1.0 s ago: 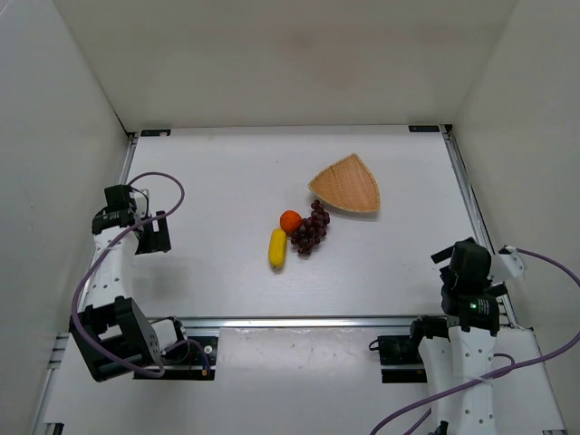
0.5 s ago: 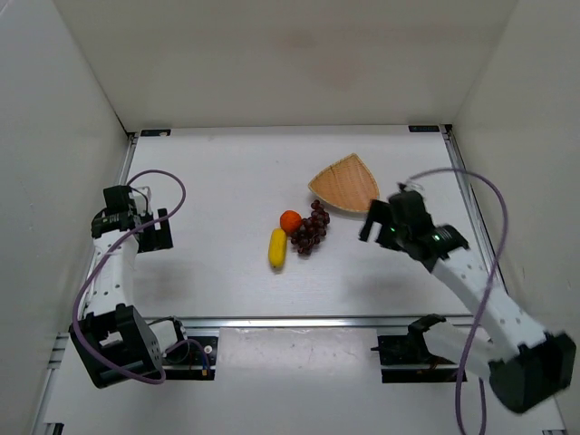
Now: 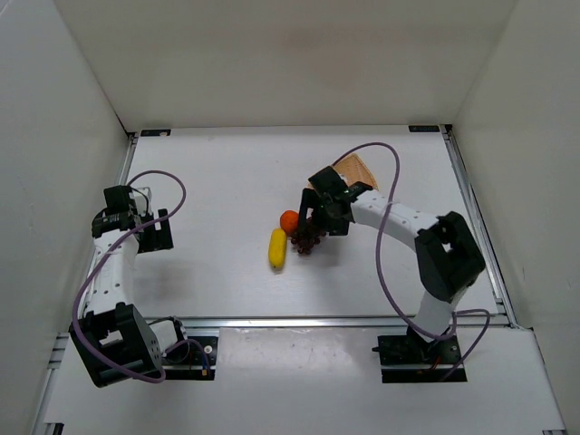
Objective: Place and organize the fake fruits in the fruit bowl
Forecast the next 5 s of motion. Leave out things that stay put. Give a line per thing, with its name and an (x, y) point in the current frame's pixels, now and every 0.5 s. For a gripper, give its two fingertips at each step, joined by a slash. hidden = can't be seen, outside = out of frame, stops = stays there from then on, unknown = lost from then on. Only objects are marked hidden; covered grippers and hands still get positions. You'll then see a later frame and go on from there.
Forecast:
dark red grape bunch: (311, 228) (311, 230) (330, 219) (353, 166) (354, 187) (354, 187) (354, 187) (354, 187) (354, 187) hidden (354, 187)
round orange fruit: (290, 221) (290, 219) (291, 222) (291, 222) (291, 222) (288, 221) (283, 216) (325, 174) (333, 180) hidden (336, 174)
robot's left gripper: (137, 252)/(168, 246) (137, 252)/(168, 246) (137, 253)/(169, 247) (143, 253)/(174, 249) (227, 181)/(252, 195) (282, 207)/(300, 227) (276, 211)/(289, 226) (322, 154)/(336, 170) (323, 154)/(340, 177) (153, 138)/(188, 149) (119, 236)/(153, 237)
robot's right gripper: (300, 226)/(328, 232) (305, 231)/(314, 235) (320, 227)/(329, 228) (348, 165)/(357, 166) (353, 177)/(382, 180) (392, 173)/(423, 183) (390, 174)/(419, 185) (391, 182)/(419, 195) (398, 177)/(427, 189) (281, 225)/(309, 217) (263, 254)/(288, 247)

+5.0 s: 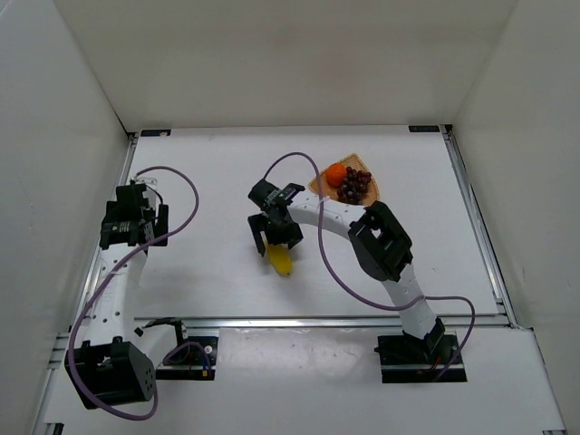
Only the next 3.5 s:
oblong yellow fruit: (278, 256) (291, 244) (328, 176) (331, 188) stops
robot's left gripper: (119, 236)/(153, 237) (125, 240)/(160, 239) (127, 244)/(161, 242) stops
robot's right gripper: (263, 254)/(288, 247) (283, 244)/(298, 242) (317, 171)/(332, 167) (317, 179)/(341, 166) (363, 149)/(396, 153) (413, 233)/(439, 254) (412, 237)/(437, 258) (410, 241)/(435, 262)

